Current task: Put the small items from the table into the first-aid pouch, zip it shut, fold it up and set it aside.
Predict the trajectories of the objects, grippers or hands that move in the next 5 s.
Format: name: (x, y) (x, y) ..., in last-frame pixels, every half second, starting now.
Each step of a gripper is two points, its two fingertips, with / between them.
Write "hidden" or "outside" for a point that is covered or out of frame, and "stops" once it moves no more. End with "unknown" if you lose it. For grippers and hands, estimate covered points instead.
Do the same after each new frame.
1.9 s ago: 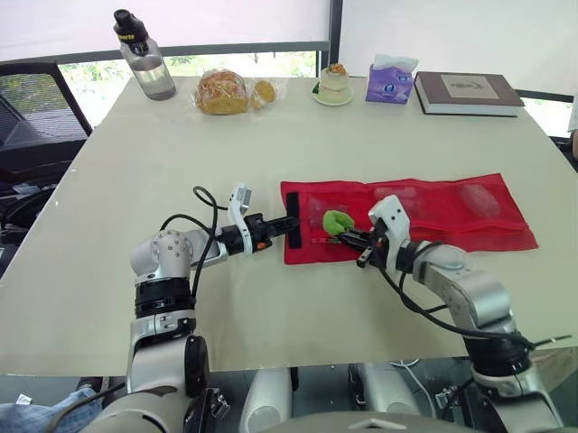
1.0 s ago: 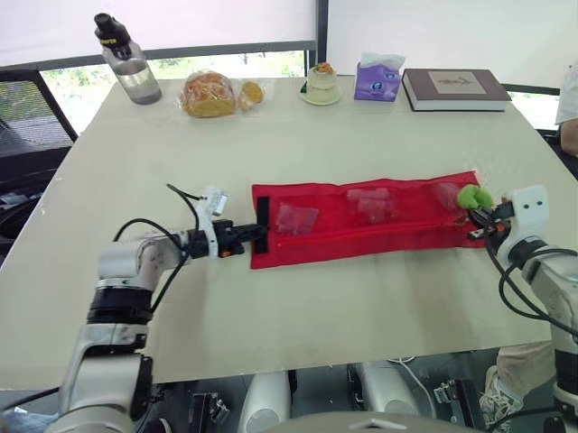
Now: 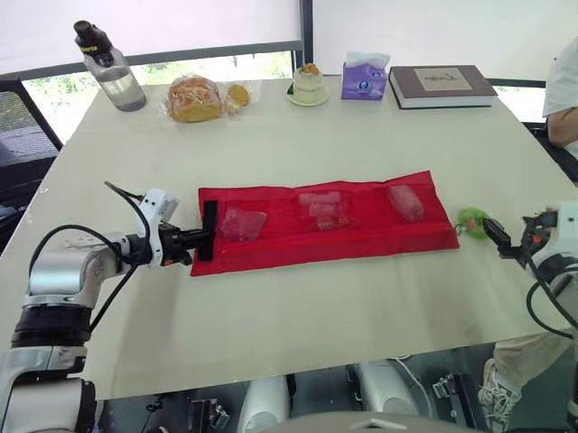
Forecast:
red first-aid pouch: (322, 223) (332, 223) (334, 222) (335, 221) (341, 222) (352, 218) (329, 222) (322, 223) (323, 222) (325, 222) (320, 222)
green plush ring zipper pull: (474, 223) (486, 227) (487, 227) (487, 227) (482, 224) (468, 189) (372, 211) (347, 220) stops
left gripper: (213, 237)/(210, 235) (210, 229)/(184, 214) (269, 227)/(255, 187) (303, 234)/(293, 185) (315, 241)/(305, 190) (318, 227)/(308, 175) (321, 218)/(308, 166) (302, 218)/(283, 177) (269, 227)/(243, 205) (253, 236)/(234, 230) (250, 236)/(243, 237)
right gripper: (484, 220)/(523, 218) (452, 246)/(480, 250) (443, 231)/(456, 234) (440, 220)/(446, 223) (449, 222)/(454, 223) (441, 206)/(445, 207) (370, 237)/(376, 234) (365, 251)/(374, 221) (385, 235)/(396, 187) (391, 221)/(399, 169) (383, 227)/(389, 174)

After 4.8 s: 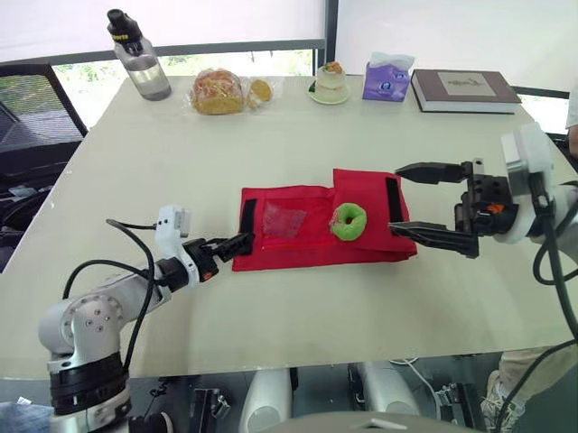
red first-aid pouch: (326, 222) (312, 223) (298, 224) (293, 220) (324, 218) (343, 217) (351, 219) (355, 223) (360, 226) (364, 226) (367, 226)
green plush ring zipper pull: (349, 222) (338, 227) (328, 232) (325, 231) (324, 229) hidden hidden hidden hidden hidden hidden
left gripper: (254, 237)/(246, 239) (245, 234)/(239, 235) (237, 231)/(232, 231) (245, 214)/(241, 213) (310, 200)/(307, 198) (348, 199)/(346, 197) (367, 209)/(363, 203) (380, 223)/(372, 212) (393, 237)/(382, 221) (397, 223)/(391, 214) (402, 209)/(399, 206)
right gripper: (387, 226)/(394, 171) (375, 228)/(383, 177) (363, 231)/(372, 183) (344, 213)/(348, 201) (334, 216)/(336, 212) (343, 213)/(344, 209) (368, 221)/(374, 211) (402, 238)/(416, 219) (435, 255)/(457, 226) (436, 257)/(458, 229) (437, 259)/(459, 231)

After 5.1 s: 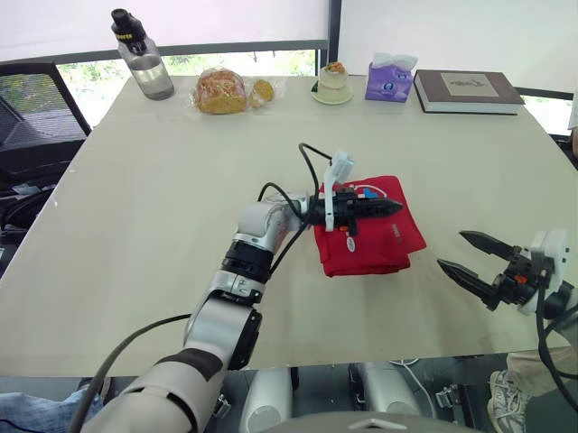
red first-aid pouch: (368, 226) (370, 228) (368, 229) (368, 231) (367, 229) (366, 229) (364, 229) (360, 229) (368, 200) (434, 150) (478, 149)
left gripper: (403, 207)/(401, 205) (414, 245)/(412, 242) (414, 287)/(413, 283) (401, 183)/(399, 181) (364, 175)/(361, 171) (335, 159)/(330, 149) (305, 217)/(299, 179) (296, 233)/(287, 184) (297, 217)/(283, 169) (304, 181)/(284, 136) (312, 173)/(287, 135)
right gripper: (437, 260)/(459, 232) (437, 263)/(460, 236) (438, 272)/(461, 244) (441, 266)/(464, 239) (442, 267)/(465, 240) (438, 256)/(461, 231) (418, 239)/(440, 220) (398, 245)/(411, 236) (390, 226)/(396, 224) (428, 172)/(433, 170) (453, 167)/(465, 169)

